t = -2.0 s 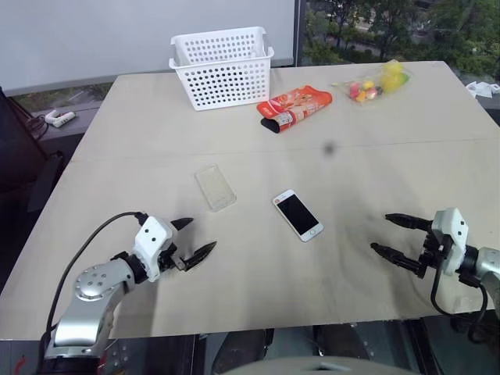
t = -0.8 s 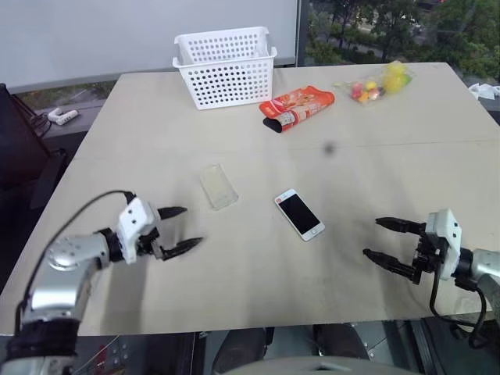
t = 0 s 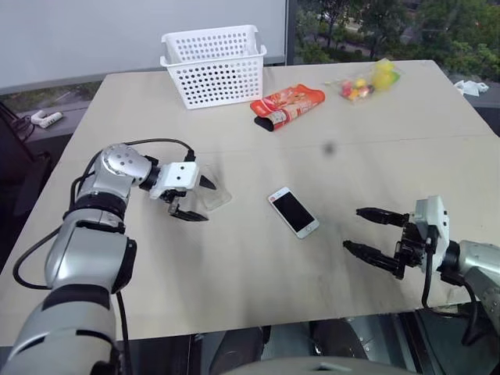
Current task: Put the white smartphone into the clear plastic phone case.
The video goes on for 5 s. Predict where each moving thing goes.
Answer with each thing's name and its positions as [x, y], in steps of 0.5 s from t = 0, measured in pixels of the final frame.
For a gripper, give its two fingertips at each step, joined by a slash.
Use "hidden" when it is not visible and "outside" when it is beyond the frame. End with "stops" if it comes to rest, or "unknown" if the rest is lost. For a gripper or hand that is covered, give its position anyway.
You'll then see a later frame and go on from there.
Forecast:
clear plastic phone case: [211, 187] [210, 188] [237, 198] [267, 216] [284, 225] [282, 222] [282, 220] [285, 220] [283, 228] [273, 257] [296, 247]
white smartphone: [293, 212] [292, 213] [298, 213] [299, 213] [301, 213] [303, 213] [300, 213] [299, 213] [299, 212] [297, 212] [306, 207]
left gripper: [216, 188]/[209, 220] [213, 207]/[212, 213] [245, 215]/[245, 220] [274, 217]/[280, 232] [287, 209]/[292, 235] [267, 224]/[260, 245] [274, 231]/[272, 239] [279, 221]/[269, 242] [277, 236]/[273, 245] [268, 270]/[267, 274] [301, 258]/[300, 262]

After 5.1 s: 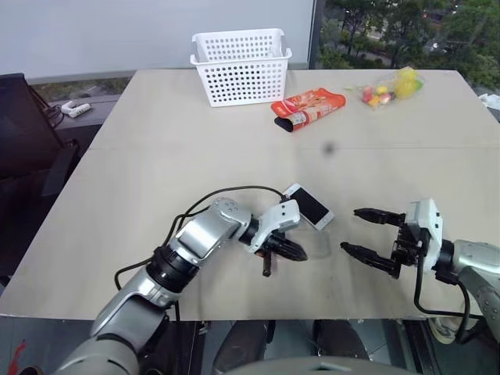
clear plastic phone case: [301, 245] [296, 238] [289, 236] [289, 235] [289, 235] [288, 235] stops
white smartphone: [308, 206] [301, 202] [294, 201] [294, 199] [297, 194] [297, 192] stops
left gripper: [307, 255]/[306, 259] [284, 226]/[288, 239] [253, 195]/[262, 220] [222, 202]/[235, 228] [218, 202]/[231, 227] [220, 199]/[233, 224] [217, 198]/[230, 224] [218, 181]/[233, 208] [220, 177]/[234, 202] stops
right gripper: [353, 212]/[340, 245] [334, 200]/[321, 231] [311, 186]/[297, 214] [301, 185]/[286, 209] [307, 186]/[299, 199] [311, 185]/[303, 198] [311, 184]/[297, 207] [309, 184]/[298, 205] stops

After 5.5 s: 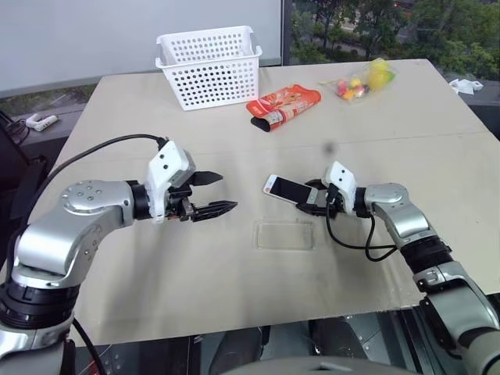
white smartphone: [292, 191] [296, 208] [301, 228] [303, 236] [304, 236] [304, 235] [306, 235] [312, 235] stops
left gripper: [223, 177]/[237, 203] [229, 178]/[243, 204] [237, 178]/[250, 204] [269, 200]/[275, 226] [294, 228]/[295, 239] [297, 236]/[297, 239] [300, 236]/[300, 240] [299, 238]/[298, 242] [298, 240]/[297, 243] [298, 240]/[298, 243] [261, 212]/[260, 216]
right gripper: [304, 184]/[295, 205] [308, 198]/[302, 223] [312, 215]/[311, 244] [314, 221]/[315, 252] [315, 220]/[315, 252] [315, 221]/[317, 251] [317, 222]/[318, 250] [323, 221]/[324, 250] [324, 216]/[326, 248] [319, 209]/[322, 245] [359, 228]/[359, 231]

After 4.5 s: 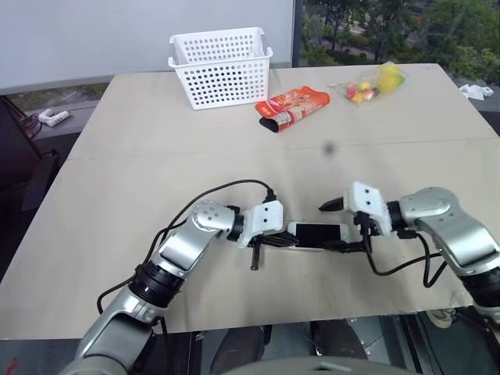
clear plastic phone case: [291, 236] [289, 236] [301, 235] [307, 233] [306, 233] [305, 232] [302, 235] [303, 239] [305, 244] stops
white smartphone: [319, 236] [316, 236] [320, 235] [308, 232] [307, 231] [305, 231] [302, 234] [303, 238] [305, 242] stops
left gripper: [298, 240]/[298, 243] [261, 212]/[260, 216] [270, 236]/[270, 239] [273, 231]/[272, 234] [265, 212]/[264, 215] [299, 231]/[298, 234] [290, 235]/[290, 238] stops
right gripper: [319, 209]/[322, 245] [359, 228]/[359, 231] [348, 235]/[348, 238] [339, 228]/[339, 231] [346, 219]/[346, 222] [327, 217]/[327, 221] [316, 223]/[316, 226] [315, 225]/[314, 228] [317, 233]/[317, 236] [318, 243]/[318, 246] [320, 250]/[320, 254]

